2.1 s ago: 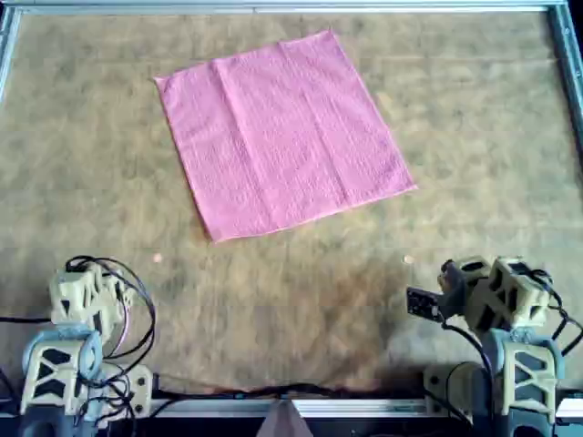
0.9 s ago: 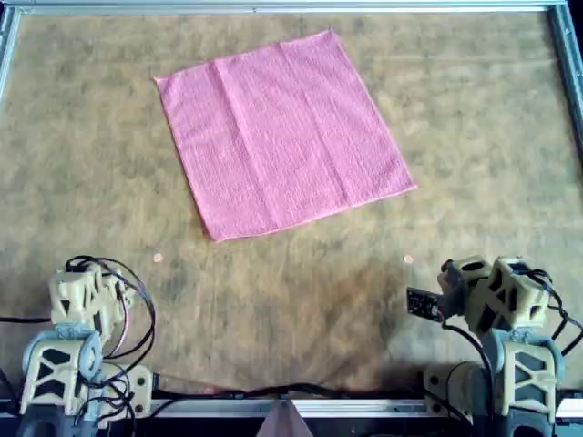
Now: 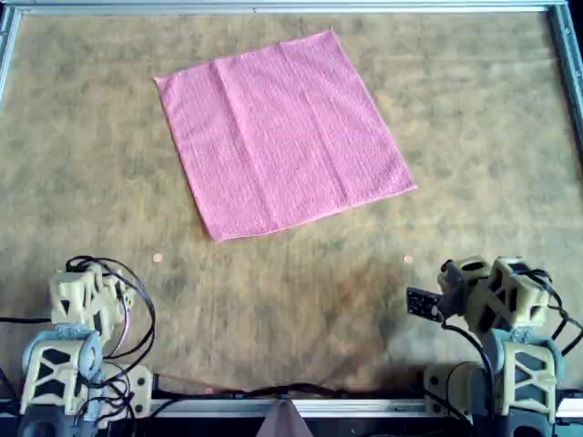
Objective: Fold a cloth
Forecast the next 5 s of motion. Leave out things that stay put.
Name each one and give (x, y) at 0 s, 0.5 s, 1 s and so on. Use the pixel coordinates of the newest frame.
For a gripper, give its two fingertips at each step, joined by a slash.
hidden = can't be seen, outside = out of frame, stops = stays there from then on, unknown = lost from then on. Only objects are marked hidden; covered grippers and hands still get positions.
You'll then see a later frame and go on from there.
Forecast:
left gripper: (120, 293)/(117, 297) (150, 280)/(151, 284) (161, 246)/(165, 249) (170, 238)/(172, 242) (187, 237)/(189, 243) (214, 236)/(215, 246) (219, 225)/(221, 238) (220, 223)/(222, 236) (220, 223)/(222, 236) (219, 226)/(221, 235) (219, 229)/(220, 234)
right gripper: (445, 265)/(447, 269) (443, 242)/(441, 247) (452, 224)/(449, 228) (450, 211)/(448, 215) (443, 203)/(442, 211) (419, 201)/(425, 210) (409, 190)/(416, 198) (402, 179)/(410, 190) (394, 168)/(402, 184) (396, 173)/(401, 183) (397, 178)/(400, 183)

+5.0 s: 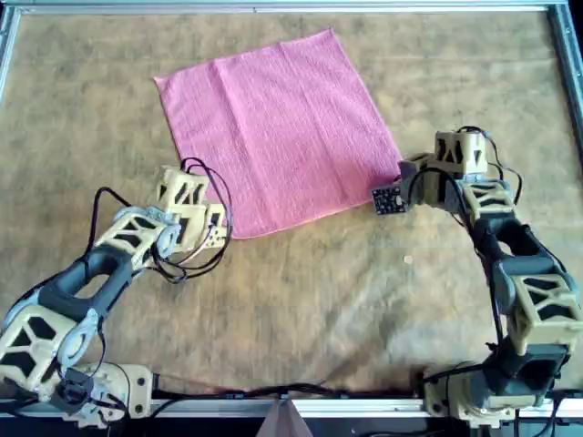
pink cloth: (280, 137) (283, 145) (286, 158) (290, 164) (289, 156) (288, 146) (287, 134) (285, 126) stops
left gripper: (219, 229)/(220, 234) (210, 229)/(211, 233) (198, 231)/(199, 235) (189, 233)/(191, 237) (192, 223)/(193, 227) (201, 177)/(203, 181) (203, 137)/(205, 141) (202, 111)/(203, 115) (194, 106)/(196, 112) (190, 96)/(194, 111) (189, 95)/(194, 112)
right gripper: (397, 178)/(400, 183) (393, 203)/(395, 207) (389, 231)/(391, 235) (390, 239)/(392, 243) (391, 212)/(390, 217) (387, 171)/(385, 176) (380, 127)/(378, 131) (374, 97)/(372, 102) (373, 90)/(370, 96) (376, 84)/(374, 95) (387, 82)/(384, 93)

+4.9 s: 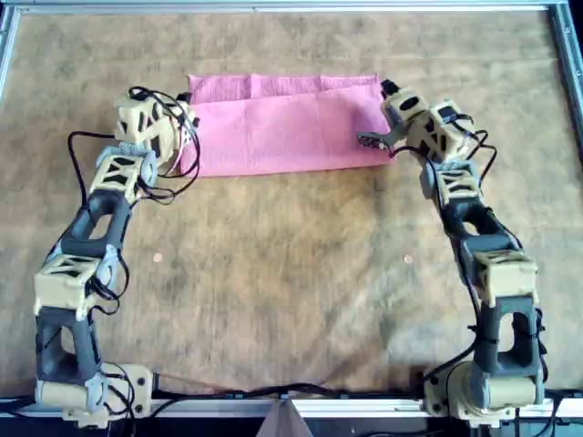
left gripper: (187, 94)/(192, 111) (199, 102)/(200, 117) (210, 109)/(208, 122) (200, 70)/(200, 84) (191, 67)/(189, 82) (179, 106)/(179, 117) (133, 178)/(136, 182) (123, 206)/(128, 208) (112, 215)/(116, 217) (131, 199)/(135, 206) (171, 176)/(170, 190)
right gripper: (385, 81)/(383, 93) (393, 84)/(390, 96) (401, 86)/(397, 98) (399, 96)/(396, 108) (399, 95)/(396, 107) (401, 131)/(398, 143) (425, 189)/(422, 196) (477, 181)/(473, 185) (468, 178)/(462, 185) (433, 169)/(426, 186) (389, 160)/(387, 182)

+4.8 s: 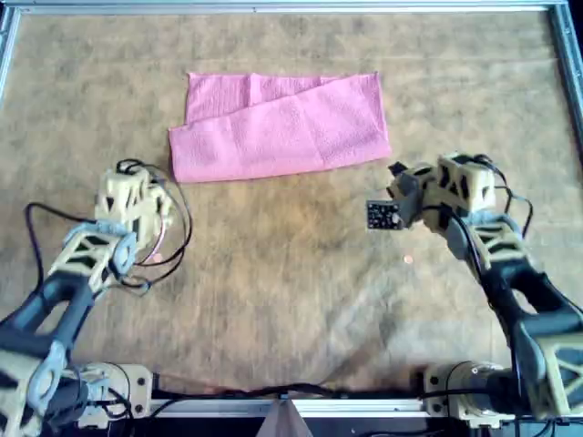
pink cloth: (279, 126) (279, 126) (279, 124) (279, 123) (279, 123) (278, 123) (277, 129) (277, 147) (280, 172) (284, 188) (283, 192)
left gripper: (160, 179)/(162, 192) (187, 171)/(181, 186) (185, 158)/(183, 173) (184, 151)/(184, 164) (184, 154)/(184, 161) (184, 156)/(184, 160) (181, 160)/(181, 165) (176, 177)/(177, 182) (179, 204)/(180, 209) (181, 223)/(182, 232) (169, 226)/(170, 239)
right gripper: (393, 165)/(389, 188) (383, 152)/(384, 171) (379, 144)/(382, 163) (375, 138)/(380, 157) (373, 138)/(378, 154) (370, 142)/(374, 150) (371, 151)/(374, 155) (376, 169)/(378, 173) (383, 192)/(384, 197) (387, 214)/(389, 222) (392, 222)/(395, 235)

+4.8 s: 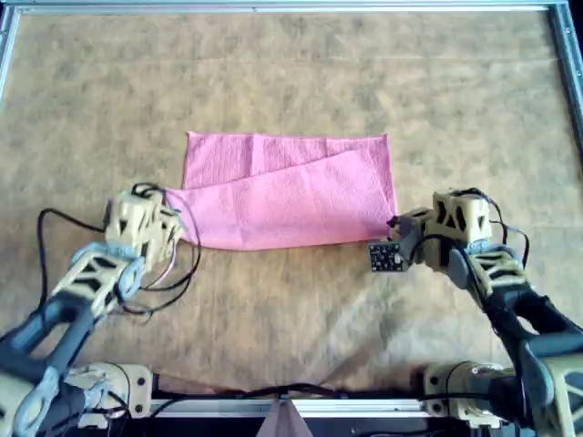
pink cloth: (283, 192) (283, 192) (283, 192) (283, 192) (283, 192) (283, 192) (283, 192) (281, 192) (265, 188) (240, 190) (228, 194)
left gripper: (172, 227)/(173, 239) (164, 224)/(166, 237) (155, 221)/(159, 235) (150, 220)/(154, 235) stops
right gripper: (389, 221)/(393, 235) (397, 223)/(398, 236) (404, 224)/(402, 238) (407, 224)/(404, 239) (392, 220)/(394, 241) (387, 218)/(392, 236) (385, 221)/(389, 231) (378, 213)/(380, 217) (328, 164)/(329, 169) (237, 172)/(237, 176) (193, 192)/(195, 199)

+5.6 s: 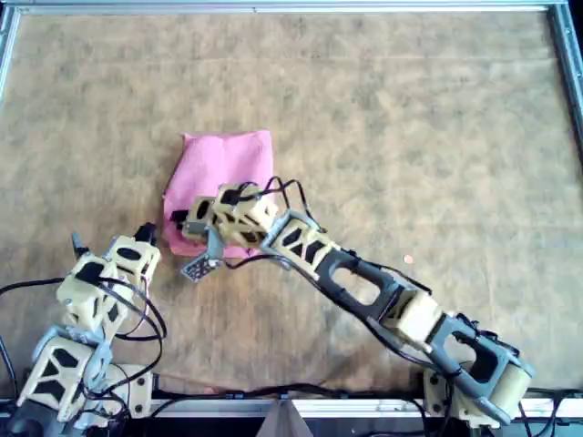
left gripper: (150, 223)/(155, 238) (150, 223)/(155, 238) (143, 225)/(148, 235) (137, 226)/(141, 232) (128, 227)/(133, 230) (115, 227)/(119, 229) (106, 227)/(110, 229) (102, 244)/(106, 247) (101, 265)/(104, 269) (104, 282)/(105, 286) (108, 290)/(108, 293)
right gripper: (172, 215)/(178, 225) (216, 189)/(224, 199) (309, 179)/(315, 188) (403, 169)/(406, 177) (475, 165)/(477, 172) (465, 189)/(465, 196) (468, 197)/(465, 202) (470, 205)/(466, 209) (475, 212)/(470, 215) (473, 232)/(469, 236) (463, 259)/(461, 264)

